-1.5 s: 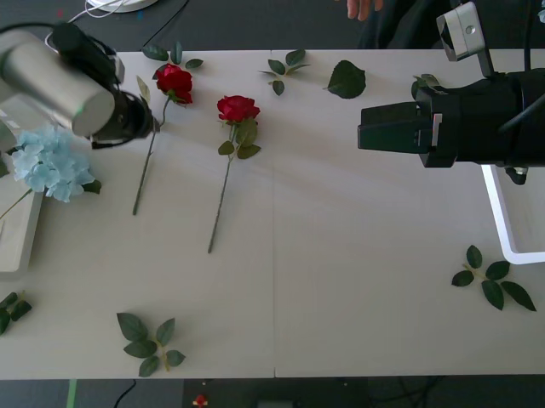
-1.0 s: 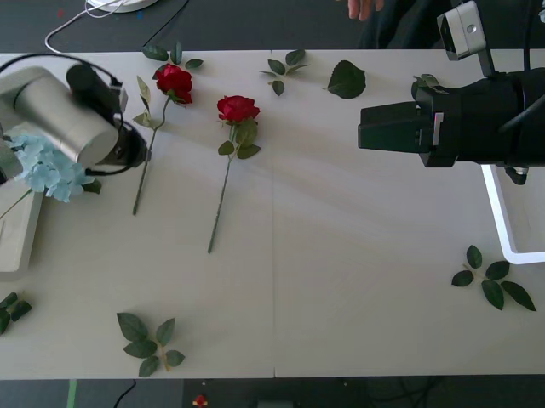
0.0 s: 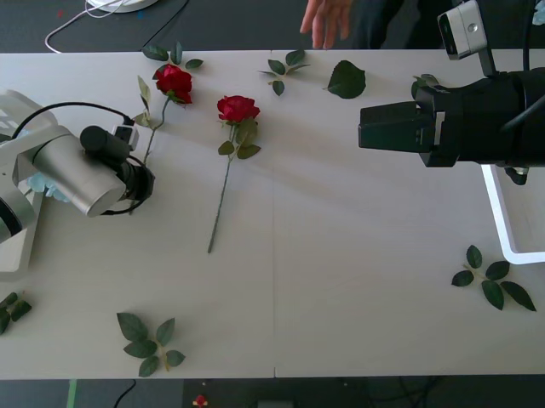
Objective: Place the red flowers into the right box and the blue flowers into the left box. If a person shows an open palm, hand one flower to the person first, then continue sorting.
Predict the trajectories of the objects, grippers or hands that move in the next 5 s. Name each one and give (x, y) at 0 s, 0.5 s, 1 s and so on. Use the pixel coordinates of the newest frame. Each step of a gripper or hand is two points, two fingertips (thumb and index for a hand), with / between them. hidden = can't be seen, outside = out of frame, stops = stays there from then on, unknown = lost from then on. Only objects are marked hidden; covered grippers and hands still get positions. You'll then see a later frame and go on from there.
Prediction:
red rose with pale leaves: (159, 126) (156, 131) (153, 137) (150, 143) stops
human hand: (302, 32)/(317, 48) (297, 29)/(313, 46) (293, 27)/(309, 44) (288, 24)/(306, 42) (288, 24)/(306, 42) (289, 24)/(307, 42) (288, 23)/(306, 41) stops
robot's left gripper: (140, 184)/(130, 183) (138, 185)/(137, 185) (136, 187)/(136, 187) (132, 205)/(132, 205) (136, 222)/(136, 222) (126, 202)/(126, 202) (137, 179)/(137, 179) (143, 126)/(142, 126) (150, 134)/(122, 132) (168, 148)/(127, 147) (170, 156)/(130, 156)

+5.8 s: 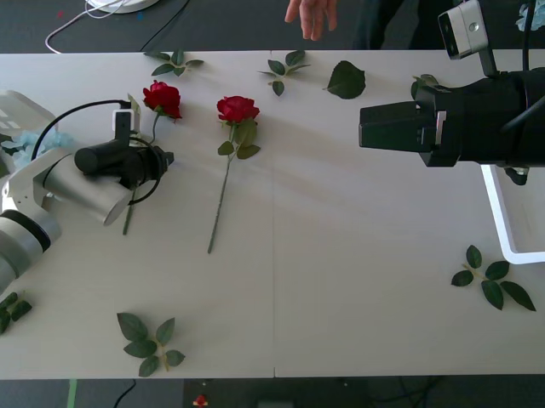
red rose with pale leaves: (150, 143) (152, 143) (152, 143) (161, 106) (160, 46) (198, 18) (251, 20) (290, 27) (313, 34) stops
robot's left gripper: (170, 156)/(132, 157) (151, 157)/(148, 157) (150, 156)/(150, 156) (157, 124)/(157, 124) (157, 51)/(156, 51) outside outside outside outside stops
robot's right gripper: (359, 129)/(359, 115) (359, 129)/(359, 115) (359, 129)/(359, 115) (359, 129)/(359, 115) (359, 129)/(359, 115) (359, 129)/(359, 115) (359, 129)/(359, 116) (359, 137)/(357, 124) (365, 124)/(358, 122) (328, 99)/(324, 105) (287, 96)/(293, 98)

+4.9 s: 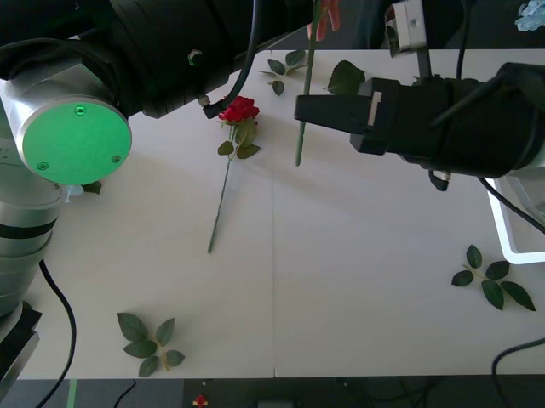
red rose with pale leaves: (313, 34) (313, 34) (313, 34) (313, 33) (315, 31) (403, 27) (513, 23) (513, 20) hidden hidden hidden
human hand: (294, 20)/(311, 39) (294, 20)/(311, 39) (294, 20)/(311, 40) (314, 36)/(325, 56) (321, 38)/(332, 57) (329, 40)/(340, 59) (352, 44)/(362, 65) (399, 42)/(411, 71) (410, 41)/(428, 65) outside outside
robot's right gripper: (294, 101)/(299, 103) (278, 95)/(282, 96) (280, 95)/(280, 95) (280, 93)/(280, 93) (280, 92)/(280, 92) (321, 66)/(321, 66) (514, 45)/(514, 45) outside outside outside outside

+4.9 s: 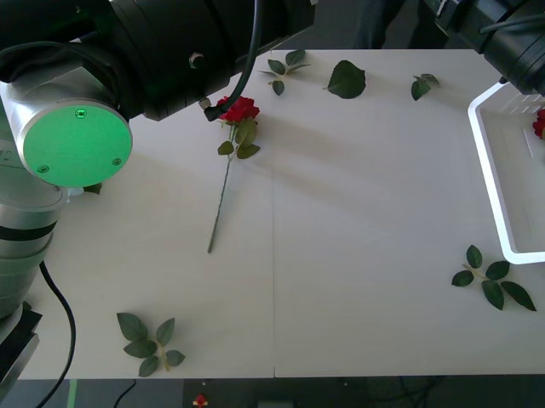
red rose with green leaves: (232, 156) (232, 156) (232, 156) (232, 156) (232, 156) (232, 156) (232, 156) (231, 157) (228, 155) (225, 152) (221, 144)
robot's left gripper: outside outside/(299, 10) (231, 51)/(190, 92) (213, 116)/(169, 139) (216, 137)/(170, 139) (238, 155)/(197, 154) (248, 161)/(207, 160) (241, 168)/(201, 167) (239, 176)/(199, 172) (220, 174)/(209, 172) (217, 163)/(217, 163)
robot's right gripper: outside (419, 18)/(442, 4) (477, 102)/(452, 81) (479, 125)/(443, 94) stops

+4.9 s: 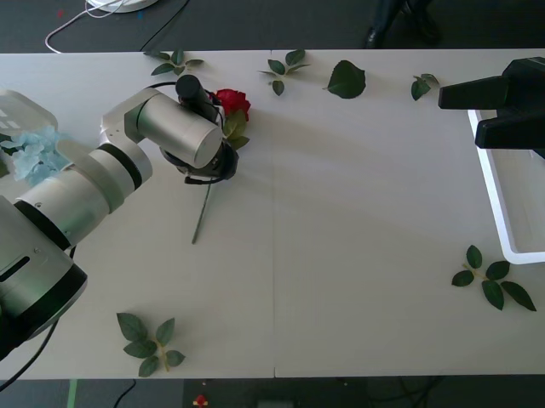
red rose with green leaves: (221, 150) (219, 123) (242, 27) (324, 8) (372, 17) stops
robot's left gripper: (218, 166)/(218, 166) (214, 148)/(214, 148) (247, 38)/(247, 38) outside outside outside outside outside outside outside outside
robot's right gripper: (478, 126)/(443, 96) (478, 126)/(443, 96) (478, 127)/(443, 96) (478, 127)/(443, 96) (478, 127)/(443, 96) (488, 108)/(441, 88) (427, 103)/(391, 100) (352, 93)/(331, 87) (331, 79)/(329, 78) stops

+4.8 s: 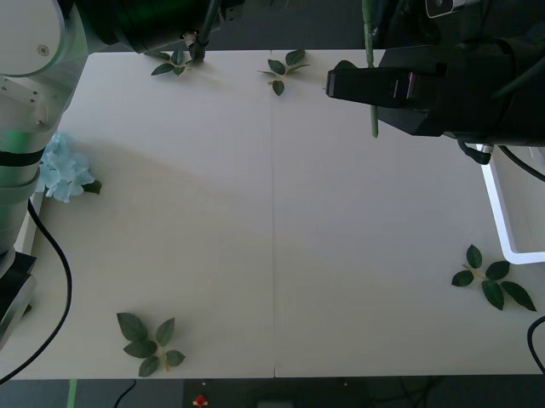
red rose with green leaves: (368, 19) (372, 15) (477, 25) (540, 31) hidden hidden hidden hidden (519, 146) stops
robot's left gripper: outside outside outside (193, 78)/(178, 72) (156, 151)/(141, 100) (152, 166)/(134, 122) stops
robot's right gripper: (328, 78)/(327, 78) (333, 68)/(333, 68) (484, 95)/(484, 95) outside outside outside outside outside (532, 182)/outside (476, 122)/(492, 88) (474, 158)/(461, 98)

